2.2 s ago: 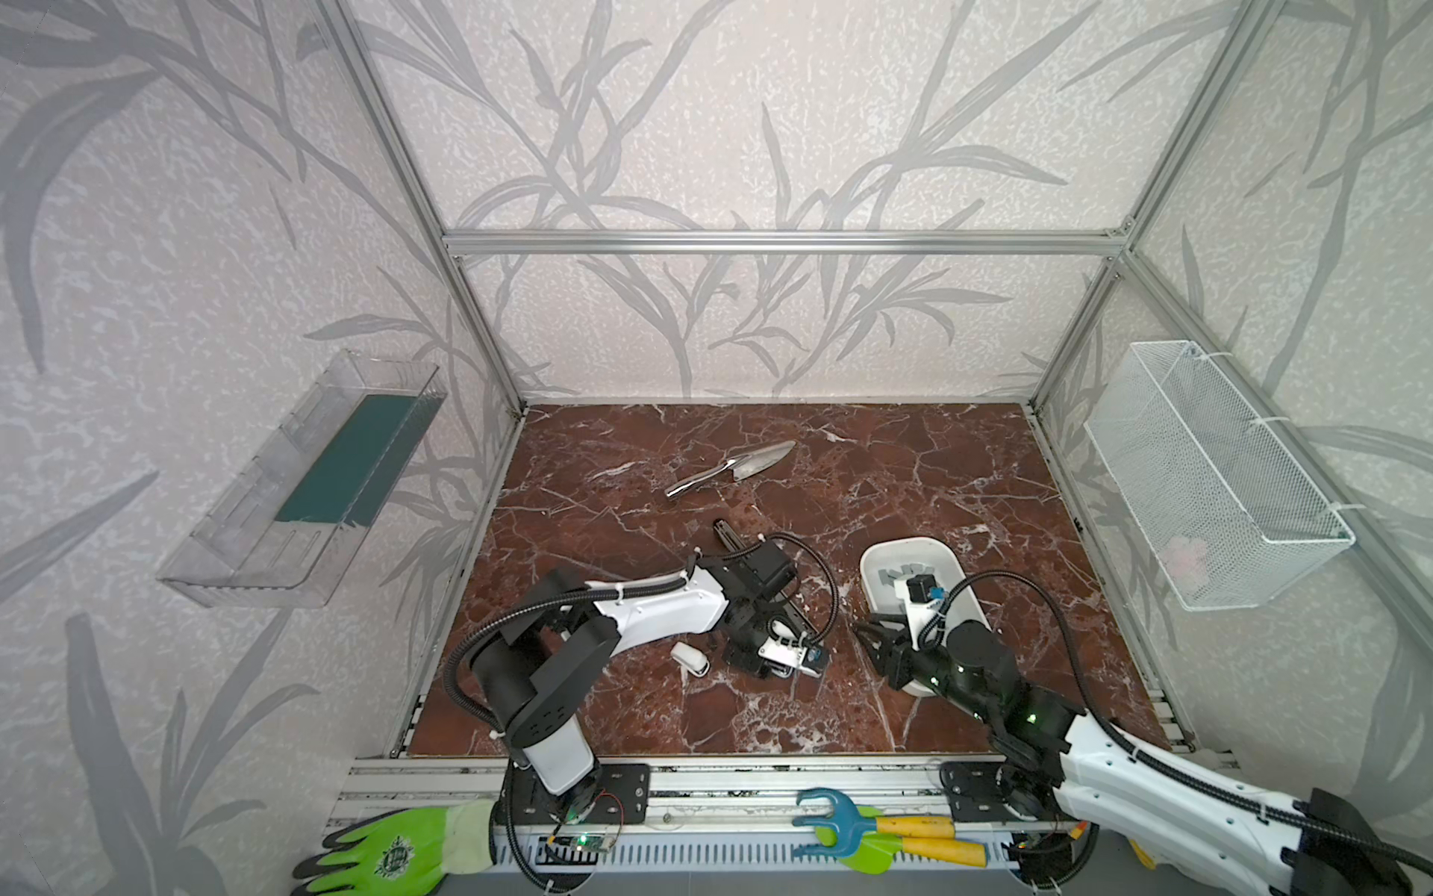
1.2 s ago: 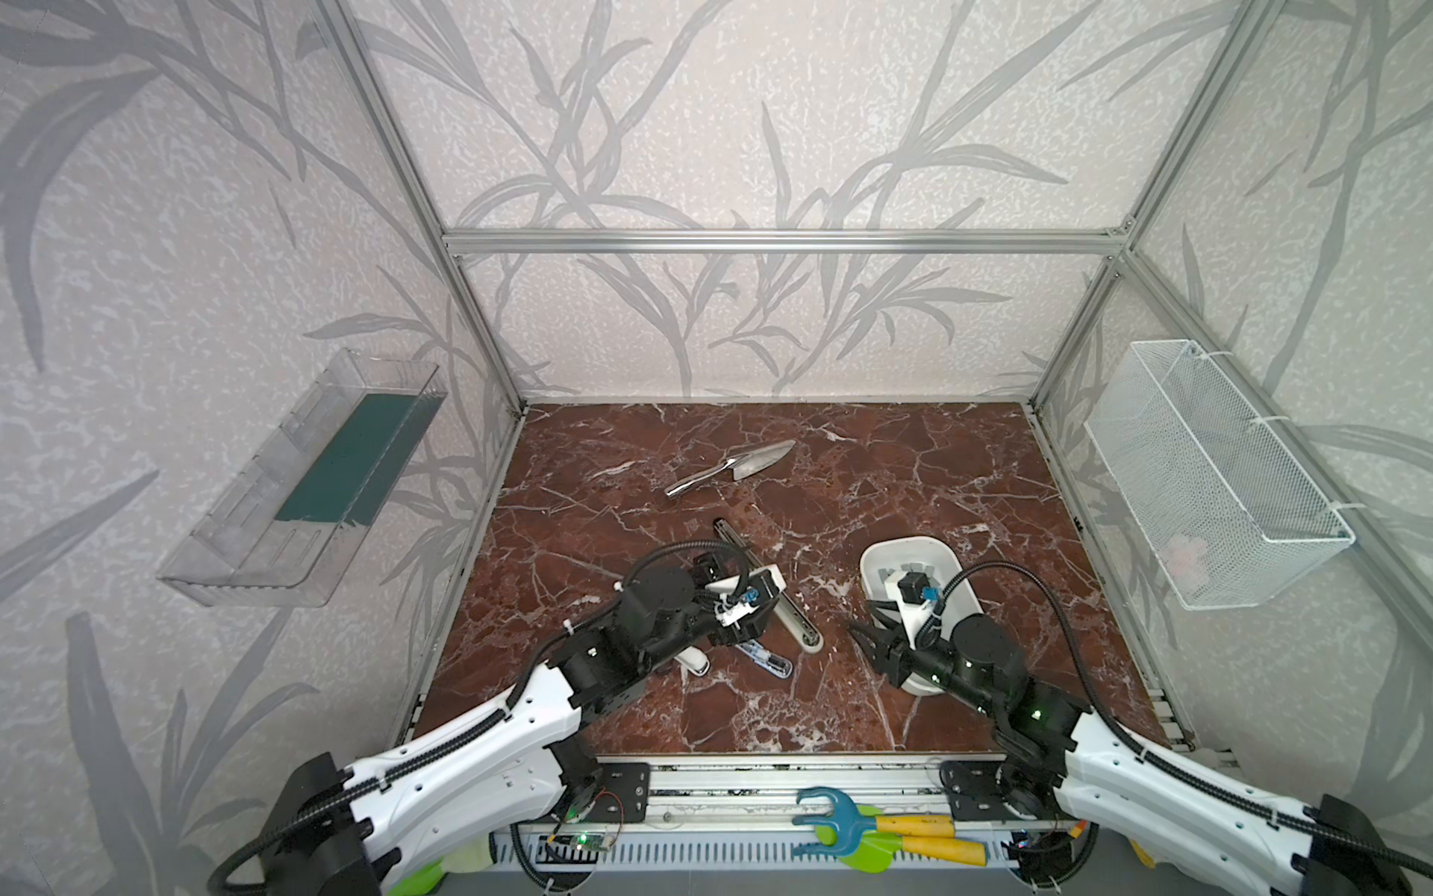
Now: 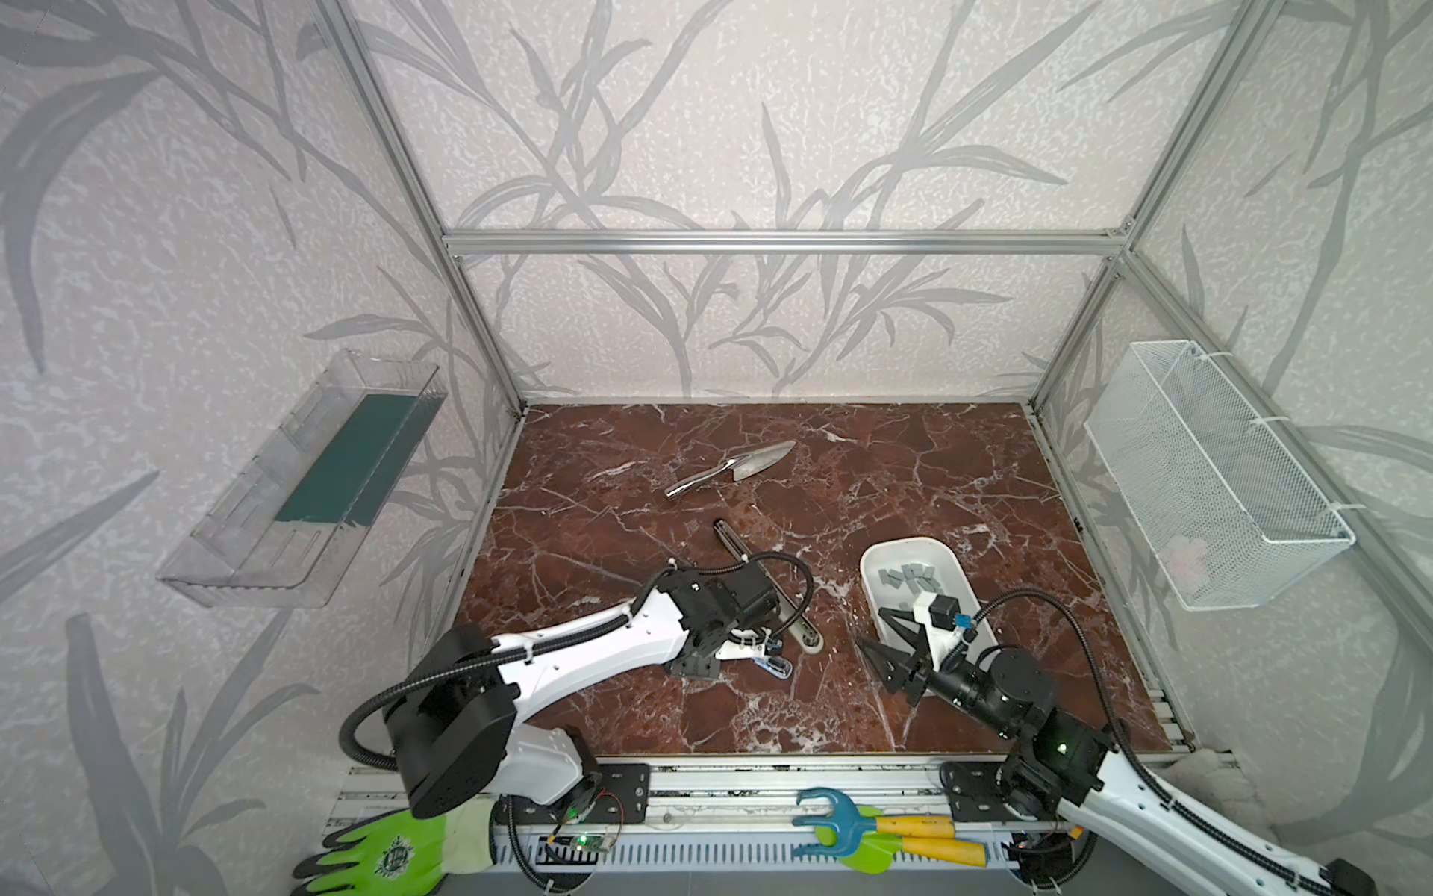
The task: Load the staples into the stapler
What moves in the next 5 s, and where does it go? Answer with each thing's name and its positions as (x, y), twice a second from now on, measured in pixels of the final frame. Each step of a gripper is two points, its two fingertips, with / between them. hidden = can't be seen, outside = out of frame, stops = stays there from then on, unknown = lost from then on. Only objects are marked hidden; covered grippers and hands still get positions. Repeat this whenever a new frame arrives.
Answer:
robot's left gripper: (703, 620)/(698, 661) (705, 631)/(698, 671) (698, 647)/(695, 668) (705, 635)/(704, 650) (752, 588)/(752, 602) (785, 593)/(786, 607) (810, 598)/(810, 613) (811, 596)/(813, 611) (813, 597)/(814, 612) (806, 601)/(808, 616) (788, 596)/(790, 610)
robot's right gripper: (857, 639)/(877, 613) (857, 640)/(878, 614) (857, 640)/(878, 614) (857, 640)/(878, 614) (844, 633)/(865, 613) (822, 608)/(836, 597) (809, 605)/(820, 597) (815, 595)/(821, 591) (815, 598)/(821, 595) stops

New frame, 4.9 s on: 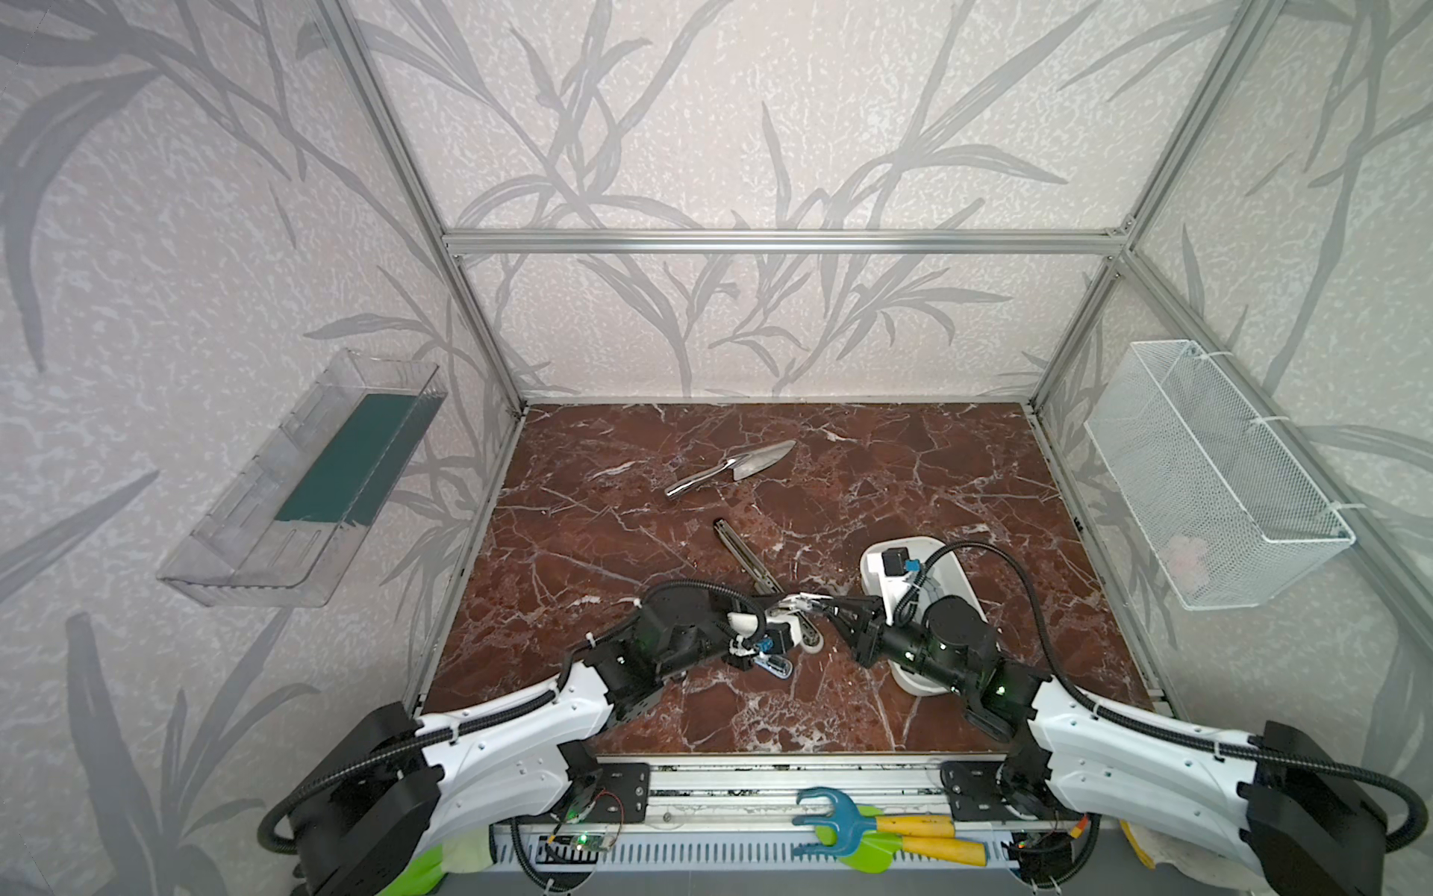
robot's left gripper: (784, 596)/(787, 610) (770, 570)/(775, 589) (766, 551)/(775, 578) (790, 592)/(790, 629) (815, 596)/(812, 634) (829, 585)/(829, 620) (833, 598)/(833, 612) (795, 575)/(792, 588) (820, 570)/(815, 581) (825, 588)/(819, 598) (831, 584)/(822, 598)
robot's right gripper: (823, 601)/(824, 600) (829, 602)/(831, 601) (836, 600)/(837, 599) (848, 599)/(849, 599) (840, 603)/(842, 602) (834, 603)/(835, 603) (834, 603)/(835, 602) (860, 586)/(895, 585) (895, 584)/(927, 580) (887, 586)/(928, 587) (882, 578)/(929, 584)

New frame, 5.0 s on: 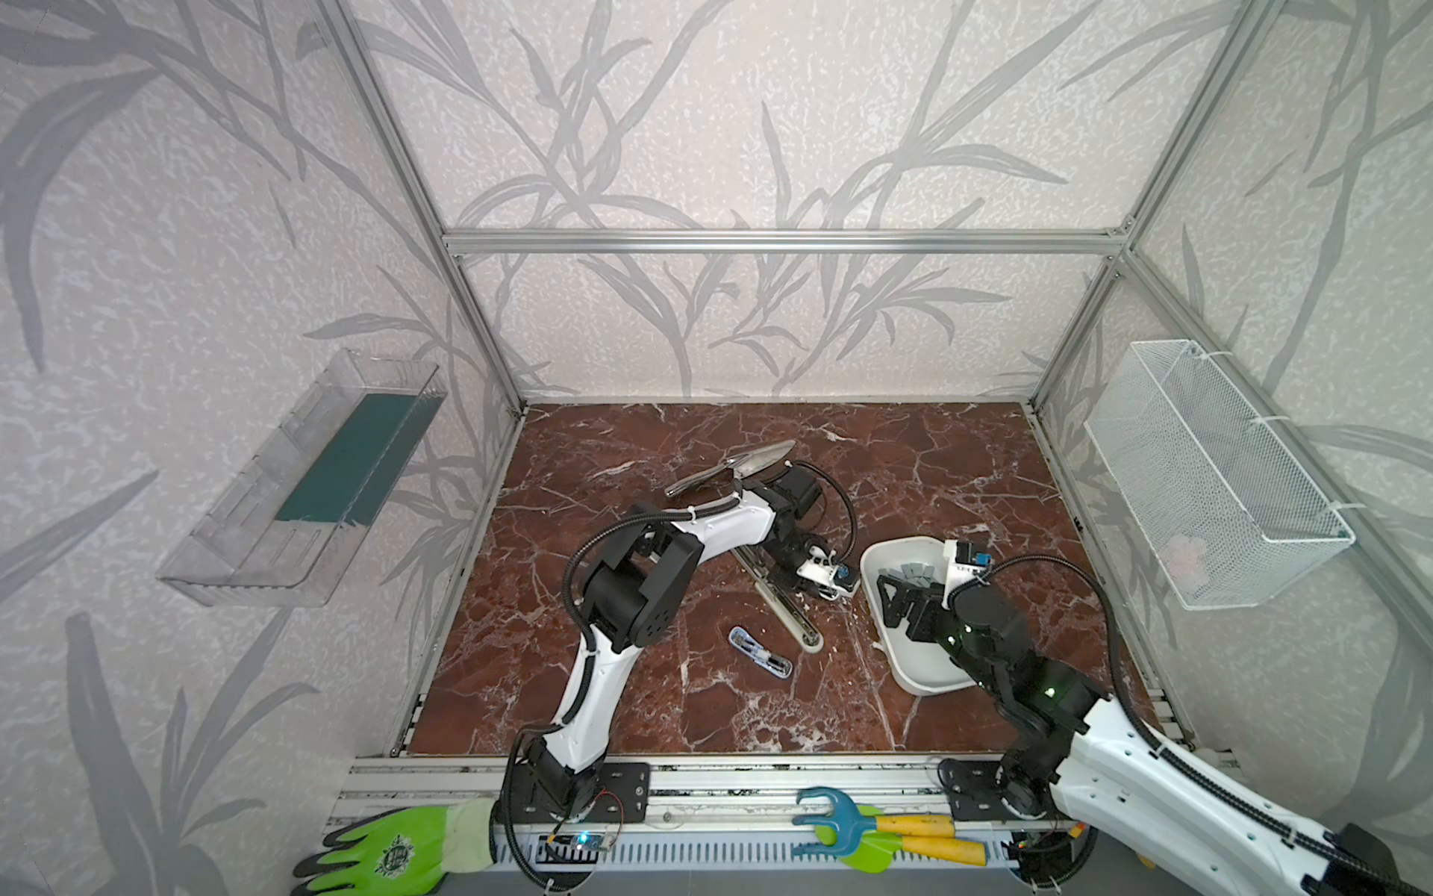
robot's left gripper: (831, 584)/(822, 598) (834, 582)/(822, 601) (829, 558)/(819, 582) (678, 489)/(726, 516) (622, 529)/(673, 528) stops
robot's right gripper: (882, 578)/(929, 584) (891, 569)/(938, 576) (896, 559)/(931, 562) (900, 552)/(921, 553) (897, 565)/(915, 565) (897, 575)/(912, 575) stops

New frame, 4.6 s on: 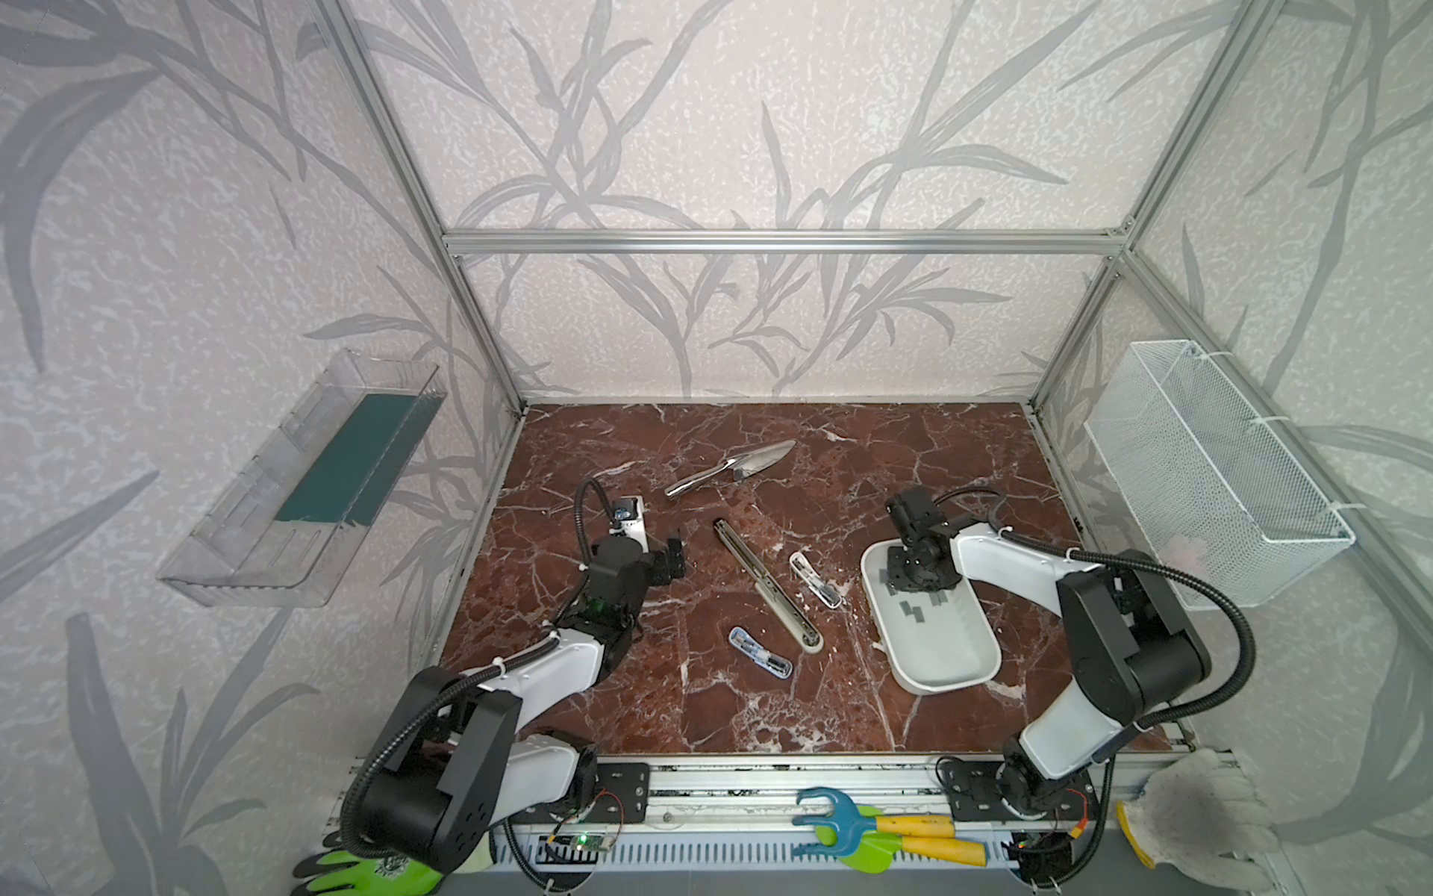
robot's left gripper: (627, 529)/(677, 529) (628, 529)/(677, 528) (628, 529)/(677, 528) (629, 529)/(679, 529) (636, 529)/(685, 532) (646, 549)/(695, 550) (665, 567)/(710, 574) stops
robot's right gripper: (906, 577)/(915, 577) (902, 578)/(913, 579) (904, 579)/(911, 580) (912, 578)/(918, 579) (893, 554)/(898, 553) (785, 616)/(788, 612) (770, 627)/(773, 623) (763, 645)/(765, 640) stops

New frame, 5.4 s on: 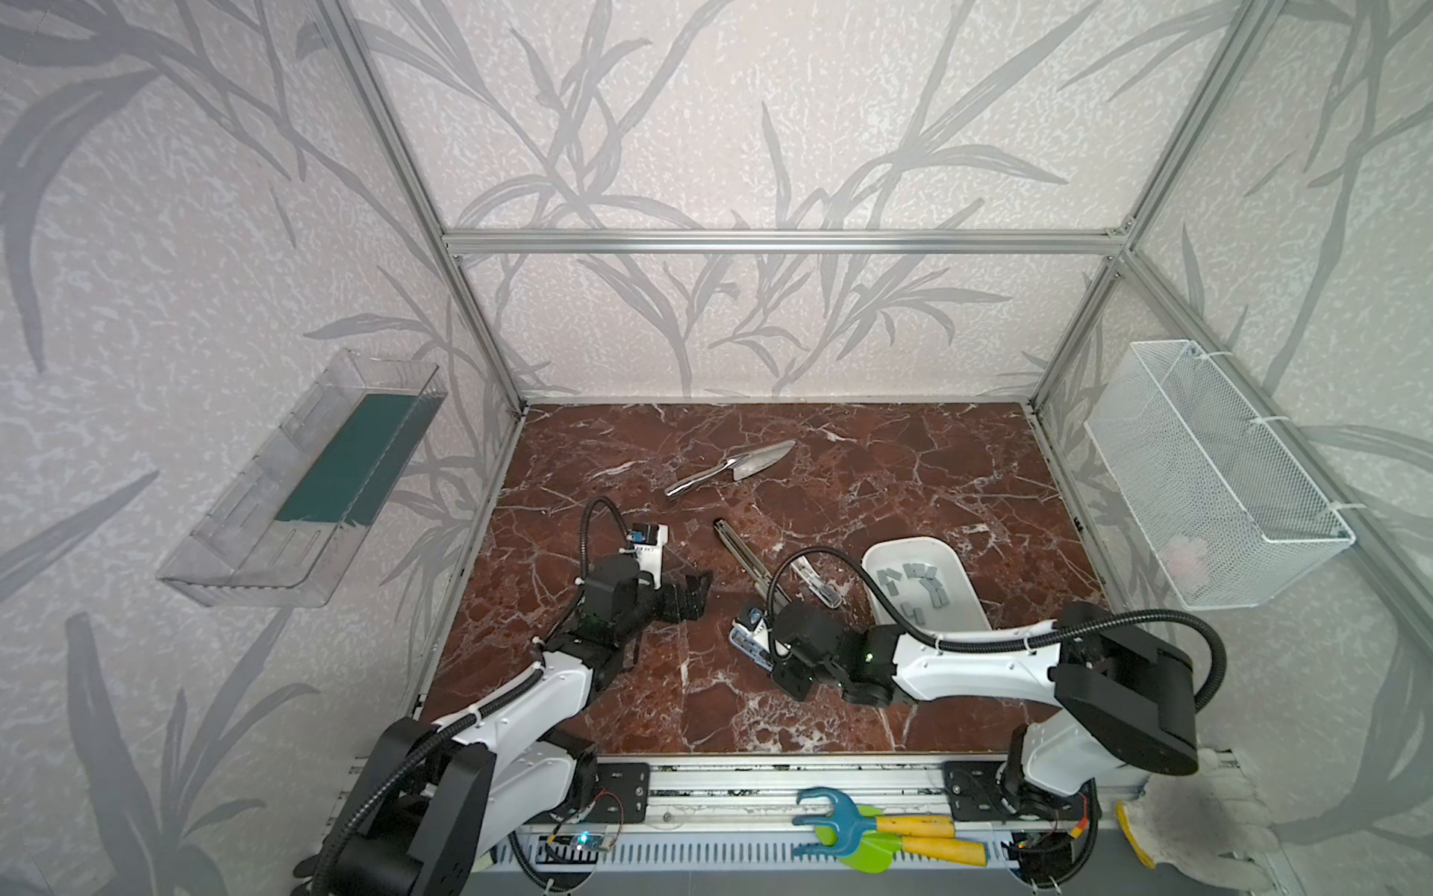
small blue stapler: (759, 652) (762, 653) (764, 654) (764, 654) (764, 654) (764, 654) (742, 647) (726, 638) stops
robot's right gripper: (763, 653)/(766, 649) (764, 652)/(767, 648) (773, 660)/(776, 655) (775, 672)/(787, 656) (775, 656)/(786, 642) (774, 669)/(784, 656) (752, 663)/(757, 657) (725, 653)/(735, 643) (733, 608)/(754, 591) (910, 557)/(930, 559) (918, 576)/(933, 579)

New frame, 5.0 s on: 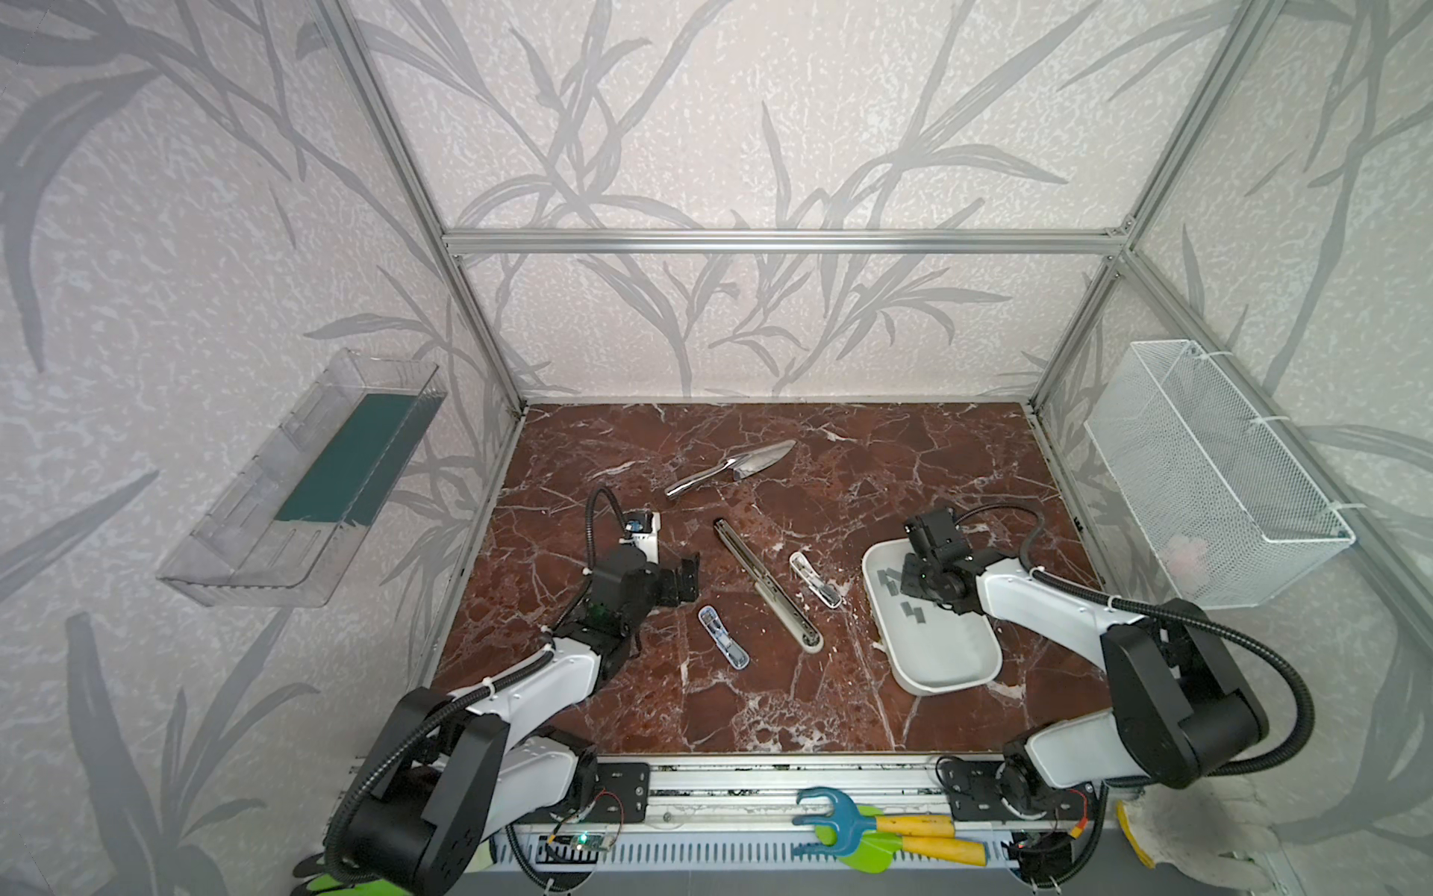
robot's right gripper: (918, 576)/(933, 579) (918, 570)/(938, 575) (911, 571)/(931, 577) (905, 575)/(920, 580) (913, 573)/(934, 580) (910, 578)/(934, 585) (912, 583)/(939, 592) (914, 594)/(943, 602) (911, 607)/(941, 618) (905, 592)/(932, 602) (915, 592)/(935, 598)

